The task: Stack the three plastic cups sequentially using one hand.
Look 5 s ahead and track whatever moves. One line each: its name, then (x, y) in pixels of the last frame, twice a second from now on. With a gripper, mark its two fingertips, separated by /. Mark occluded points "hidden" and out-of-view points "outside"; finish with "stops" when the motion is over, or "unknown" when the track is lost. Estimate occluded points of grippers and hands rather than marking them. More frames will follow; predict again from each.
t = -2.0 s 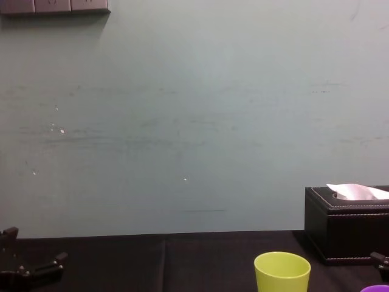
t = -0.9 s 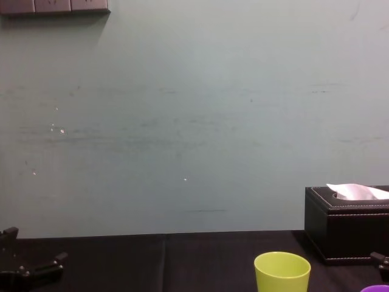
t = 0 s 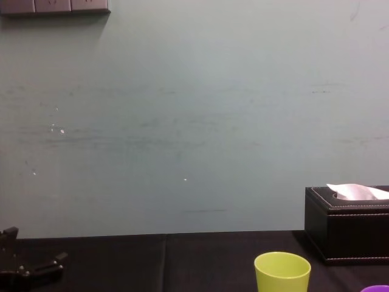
purple plastic cup: (383, 291) (383, 291) (383, 291) (383, 291) (383, 291) (383, 291) (380, 291) (381, 291) (381, 291) (382, 291) (381, 281)

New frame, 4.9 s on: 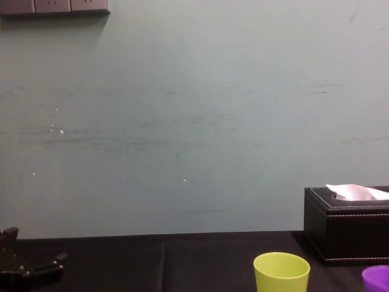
purple plastic cup: (388, 291) (355, 237) (314, 215) (297, 220) (284, 228) (280, 239) (280, 251) (280, 257) (280, 261) (280, 262) (281, 273)
right gripper: outside (311, 197)/(356, 186) (285, 197)/(328, 185) (269, 205)/(309, 191) (256, 214)/(294, 198) (252, 226)/(289, 210) (252, 238)/(289, 221) (252, 245)/(289, 228) (253, 249)/(290, 232) (253, 251)/(290, 234) (251, 253)/(290, 233)

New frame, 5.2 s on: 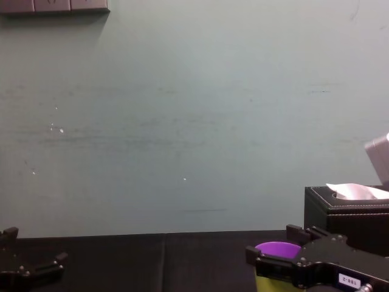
right gripper: (250, 254)/(291, 232) (281, 244)/(323, 221) (312, 234)/(355, 209) outside outside outside outside outside outside outside outside

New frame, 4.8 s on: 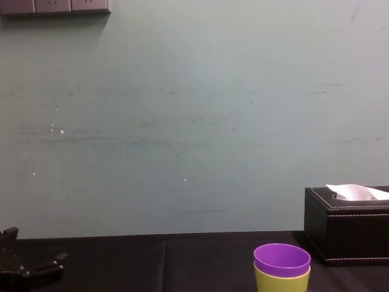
blue plastic cup: hidden hidden hidden (303, 279) (291, 216) (283, 211) (283, 224) (283, 242) (281, 252) (281, 256) (281, 269)
right gripper: outside outside outside (270, 265)/(316, 243) (260, 196)/(300, 181) (253, 194)/(291, 179) (254, 208)/(291, 192) (255, 228)/(292, 211) (253, 239)/(290, 221) (253, 245)/(289, 227) (251, 248)/(289, 225)

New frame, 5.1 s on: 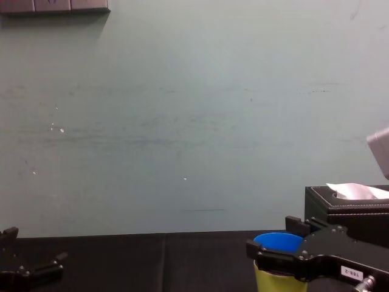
right gripper: (250, 248)/(289, 224) (263, 231)/(305, 207) (317, 249)/(347, 229) (371, 268)/(388, 251) (368, 270)/(388, 253) stops

